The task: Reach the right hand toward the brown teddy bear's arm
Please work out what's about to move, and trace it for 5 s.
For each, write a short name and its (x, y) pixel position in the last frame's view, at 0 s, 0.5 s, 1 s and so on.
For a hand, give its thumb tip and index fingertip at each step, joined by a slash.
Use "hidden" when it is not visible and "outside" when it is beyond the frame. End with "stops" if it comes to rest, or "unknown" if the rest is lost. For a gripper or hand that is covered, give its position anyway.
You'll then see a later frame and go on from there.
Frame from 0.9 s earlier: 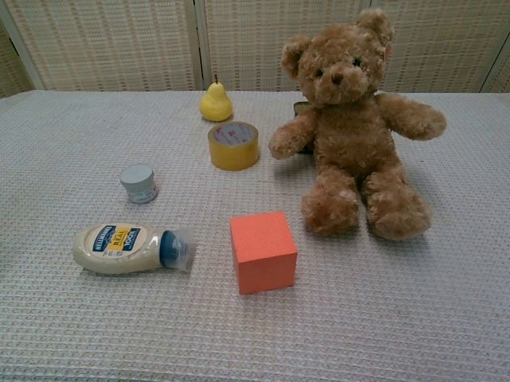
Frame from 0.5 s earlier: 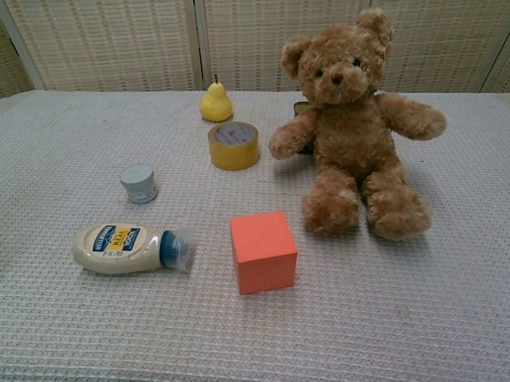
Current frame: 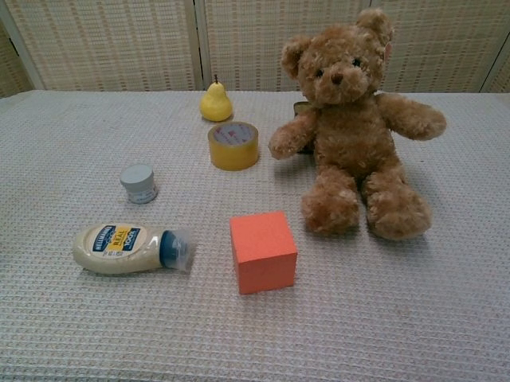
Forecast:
right five-fingered robot hand: outside outside (456, 144)/(437, 101) (436, 140)/(420, 103) (428, 136)/(422, 109) (430, 123)/(424, 97) (434, 123)/(430, 98) (437, 119)/(434, 96) (436, 128)/(435, 108) (437, 118)/(437, 99) (435, 127)/(435, 110)

